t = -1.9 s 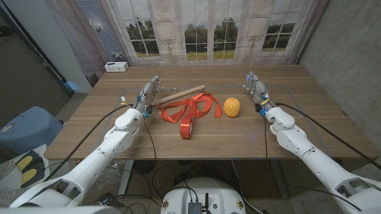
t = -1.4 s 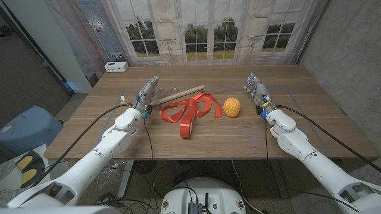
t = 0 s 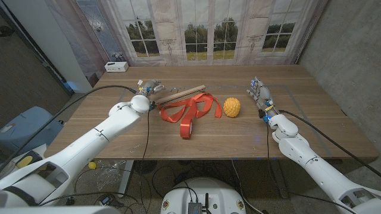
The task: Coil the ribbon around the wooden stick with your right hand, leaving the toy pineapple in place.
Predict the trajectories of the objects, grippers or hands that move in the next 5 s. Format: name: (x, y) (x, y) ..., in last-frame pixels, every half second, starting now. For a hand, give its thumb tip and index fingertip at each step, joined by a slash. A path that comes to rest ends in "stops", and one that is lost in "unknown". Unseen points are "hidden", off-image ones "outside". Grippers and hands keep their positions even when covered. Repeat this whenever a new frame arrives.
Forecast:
left robot hand: (165, 88)/(160, 82) (166, 90)/(160, 86) (166, 93)/(162, 88) (167, 95)/(165, 89) (168, 97)/(167, 91) (168, 99)/(169, 93) (166, 101)/(169, 95) (165, 101)/(167, 95) (165, 98)/(167, 92) (165, 97)/(167, 90) (166, 97)/(167, 89)
right robot hand: (247, 90)/(252, 81) (248, 91)/(254, 82) (249, 92)/(255, 83) (250, 93)/(256, 84) (251, 93)/(257, 85) (252, 94)/(258, 86) (253, 95)/(259, 88) (254, 96)/(261, 88) (257, 97)/(263, 90) (259, 99)/(265, 91) (260, 100)/(266, 93)

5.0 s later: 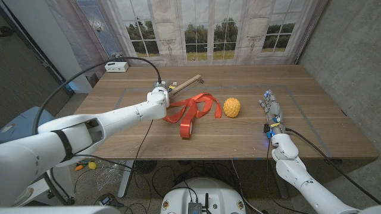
wooden clip hanger: (177, 89) (176, 85) (175, 81) (174, 76) (174, 74) (175, 73) (176, 73) (175, 72) (174, 72) (172, 71) (170, 71)
left robot hand: (166, 97)/(167, 89) (164, 95)/(165, 87) (162, 91)/(162, 84) (159, 88)/(158, 81) (157, 85)/(156, 78) (156, 84)/(155, 77) (157, 83)/(155, 77) (155, 83)/(154, 77) (153, 83)/(152, 77) (151, 84)/(150, 77) (149, 84)/(148, 77)
right robot hand: (260, 100)/(266, 93) (256, 101)/(262, 93) (252, 102)/(258, 93) (246, 103)/(249, 93) (235, 97)/(240, 93) (222, 102)/(232, 96) (213, 108)/(225, 101) (203, 113)/(217, 105) (194, 117)/(208, 108) (186, 120)/(200, 109) (181, 123)/(197, 112)

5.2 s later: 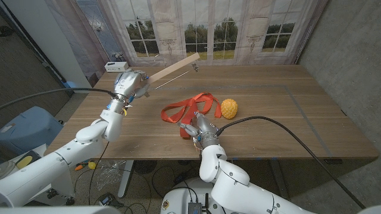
wooden clip hanger: (170, 71) (168, 71) (168, 70) (169, 71) (171, 71) (170, 72) (169, 73) (169, 73) (171, 73) (174, 75) (179, 79)
red ribbon with spool: (190, 111) (190, 111) (191, 112) (191, 112) (192, 112) (193, 110) (195, 108) (198, 105) (202, 99) (207, 93) (212, 86)
left robot hand: (149, 84)/(147, 77) (148, 83)/(146, 77) (147, 83)/(146, 76) (148, 83)/(147, 76) (149, 83)/(148, 76) (149, 84)/(148, 77) (149, 86)/(147, 78) (148, 87)/(146, 80) (150, 89)/(148, 82) (154, 92)/(151, 84) (158, 94)/(155, 86)
right robot hand: (179, 124)/(196, 113) (178, 126)/(195, 114) (180, 127)/(195, 115) (187, 128)/(199, 118) (191, 129)/(202, 118) (195, 122)/(208, 114) (201, 112)/(215, 108) (206, 102)/(222, 102) (212, 91)/(227, 88) (217, 76)/(233, 74) (221, 60)/(239, 60)

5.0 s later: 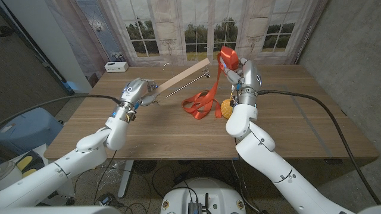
wooden clip hanger: (179, 79) (187, 80) (193, 81) (197, 81) (199, 79) (201, 76) (204, 74) (208, 70) (212, 64) (215, 58) (216, 54)
red ribbon with spool: (212, 86) (213, 80) (214, 75) (214, 70) (214, 70) (216, 70) (218, 71) (227, 78) (233, 83) stops
left robot hand: (158, 94)/(155, 86) (165, 93)/(163, 86) (171, 93)/(169, 86) (173, 92)/(172, 84) (176, 89)/(175, 82) (179, 86)/(177, 79) (181, 83)/(180, 76) (185, 79)/(184, 72) (188, 73)/(187, 66) (189, 69)/(187, 62) (189, 67)/(187, 59)
right robot hand: (221, 60)/(239, 60) (218, 48)/(237, 47) (217, 39)/(235, 37) (216, 31)/(233, 28) (218, 33)/(234, 30) (222, 41)/(239, 36) (227, 48)/(244, 42) (238, 66)/(257, 62) (250, 82)/(269, 82) (256, 92)/(273, 94) (256, 98)/(272, 102)

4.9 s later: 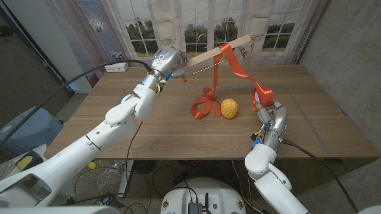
wooden clip hanger: (215, 54) (220, 56) (224, 61) (225, 67) (222, 72) (218, 75) (216, 77) (216, 87) (210, 95) (207, 91) (205, 83)
red ribbon with spool: (233, 85) (232, 85) (231, 86) (229, 86) (227, 85) (227, 79) (224, 71) (223, 69) (226, 66) (225, 63) (226, 62)
left robot hand: (188, 67)/(187, 59) (191, 69)/(190, 61) (194, 74)/(194, 67) (193, 80)/(194, 72) (190, 87)/(192, 78) (187, 91)/(189, 82) (185, 94)/(188, 86) (184, 95)/(188, 87) (180, 95)/(185, 88) (179, 91)/(182, 85) (179, 84)/(181, 77)
right robot hand: (257, 98)/(272, 102) (255, 96)/(269, 101) (255, 90)/(267, 92) (254, 80)/(266, 79) (253, 67)/(266, 64) (248, 52)/(262, 49) (240, 39)/(255, 36) (239, 33)/(255, 29) (241, 28)/(258, 25) (241, 25)/(258, 22) (243, 30)/(261, 26)

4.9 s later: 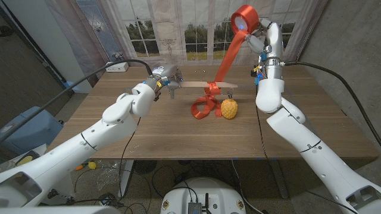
wooden clip hanger: (205, 86) (205, 73) (206, 64) (208, 55) (214, 45) (218, 41) (221, 41) (220, 47) (218, 58) (213, 65) (210, 70)
red ribbon with spool: (225, 61) (230, 64) (232, 73) (232, 78) (231, 77) (230, 76) (230, 75) (229, 76) (229, 79) (227, 80) (226, 76)
left robot hand: (179, 86)/(181, 80) (179, 76)/(180, 69) (181, 68)/(181, 60) (183, 61)/(183, 52) (186, 52)/(186, 43) (188, 48)/(188, 39) (189, 48)/(189, 39) (187, 54)/(188, 44) (183, 63)/(186, 53) (180, 69)/(182, 63) (178, 73)/(179, 66)
right robot hand: (241, 27)/(260, 22) (248, 40)/(267, 36) (252, 61)/(270, 58) (254, 77)/(272, 76) (254, 87)/(271, 91) (253, 92)/(269, 97) (253, 93)/(268, 98) (252, 88)/(266, 89) (252, 75)/(265, 76) (252, 64)/(265, 62) (250, 55)/(264, 51)

